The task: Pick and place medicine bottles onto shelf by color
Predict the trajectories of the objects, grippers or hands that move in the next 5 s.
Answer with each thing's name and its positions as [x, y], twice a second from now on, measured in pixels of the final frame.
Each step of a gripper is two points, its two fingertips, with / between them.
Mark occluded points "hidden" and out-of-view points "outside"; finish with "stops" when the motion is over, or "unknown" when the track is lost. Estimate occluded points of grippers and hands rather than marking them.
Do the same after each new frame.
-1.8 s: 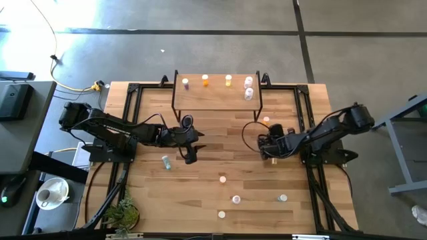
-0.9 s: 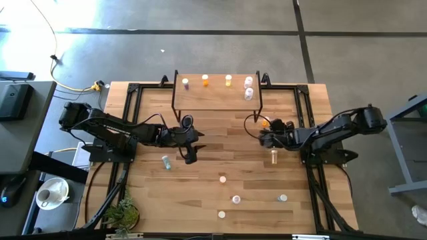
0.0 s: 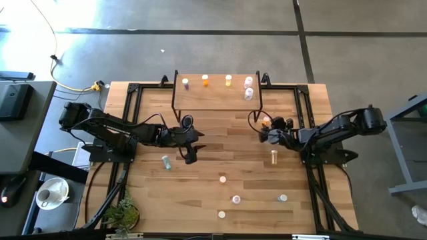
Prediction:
orange medicine bottle with white cap: [266, 122] [266, 122] [264, 123] [263, 124] [261, 125] [250, 129] [238, 133] [229, 135] [220, 137] [212, 139] [211, 138]
robot's left gripper: [204, 136]/[206, 145] [204, 136]/[206, 145] [204, 136]/[206, 145] [204, 136]/[206, 145] [204, 136]/[206, 145] [204, 136]/[206, 145] [205, 135]/[206, 145] [208, 134]/[209, 144] [210, 133]/[212, 143] stops
robot's right gripper: [262, 124]/[270, 120] [262, 123]/[269, 120] [262, 124]/[269, 121] [260, 123]/[264, 122] [259, 126]/[261, 125] [252, 137]/[254, 136] [234, 136]/[235, 134] [219, 137]/[220, 135] [212, 143]/[213, 140] [209, 143]/[210, 140] [208, 143]/[209, 140]

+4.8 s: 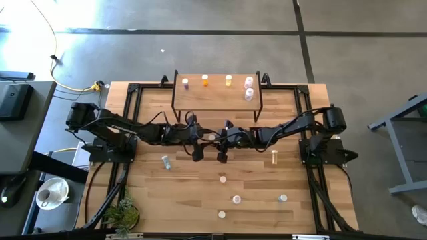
orange medicine bottle with white cap: [211, 139] [211, 138] [211, 138] [211, 138] [210, 132] [206, 113] [202, 94] stops
robot's left gripper: [212, 133]/[214, 142] [213, 133]/[215, 141] [213, 134]/[214, 140] [213, 135]/[214, 140] [212, 129]/[213, 134] [206, 109]/[208, 113] [201, 86]/[204, 90] stops
robot's right gripper: [208, 143]/[209, 140] [209, 142]/[210, 139] [209, 142]/[210, 139] [209, 142]/[210, 138] [214, 139]/[217, 131] [221, 137]/[224, 128] stops

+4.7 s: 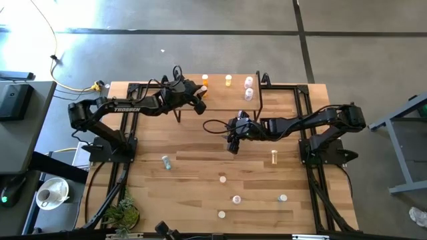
robot's left gripper: [203, 87]/[206, 91] [203, 87]/[206, 91] [203, 85]/[208, 91] [198, 83]/[203, 90] [196, 97]/[199, 104] [198, 119]/[200, 127] [196, 133]/[198, 141] [196, 144]/[197, 152] stops
robot's right gripper: [222, 135]/[225, 127] [222, 135]/[225, 127] [222, 135]/[225, 127] [223, 136]/[226, 127] [233, 140]/[238, 132] [238, 148]/[241, 140] [228, 173]/[227, 164] [225, 190]/[221, 180] [226, 210]/[220, 199] [225, 219]/[218, 210] [223, 221]/[217, 211]

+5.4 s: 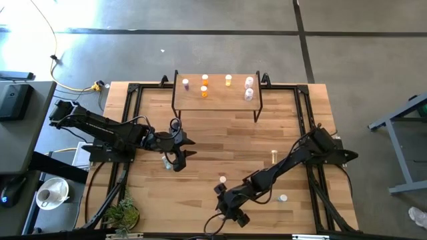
yellow medicine bottle with white cap: [222, 214] [222, 214] [222, 214] [222, 214] [222, 213] [223, 176] [224, 139] [225, 101] [226, 94] [227, 87] [228, 88]
robot's left gripper: [195, 144]/[197, 152] [195, 144]/[197, 152] [195, 143]/[197, 151] [195, 143]/[197, 151] [194, 143]/[195, 151] [193, 143]/[195, 151] [193, 130]/[195, 138] [190, 117]/[193, 124] [188, 108]/[191, 115] [186, 104]/[190, 111] [186, 105]/[190, 112]
robot's right gripper: [223, 220]/[217, 211] [224, 220]/[218, 211] [224, 218]/[219, 212] [224, 217]/[220, 212] [224, 217]/[220, 212] [220, 203]/[217, 198] [219, 159]/[218, 153] [224, 105]/[226, 100] [232, 82]/[234, 78] [227, 86]/[229, 82] [227, 92]/[229, 88]

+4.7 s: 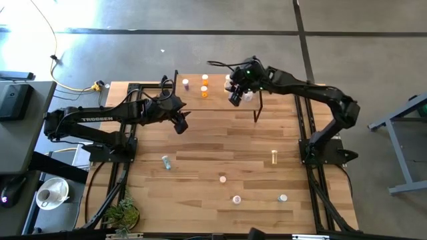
robot's right gripper: [226, 88]/[228, 85] [228, 92]/[230, 89] [227, 93]/[230, 89] [227, 91]/[230, 87] [227, 92]/[230, 88] [228, 92]/[230, 88] [228, 93]/[230, 90] stops

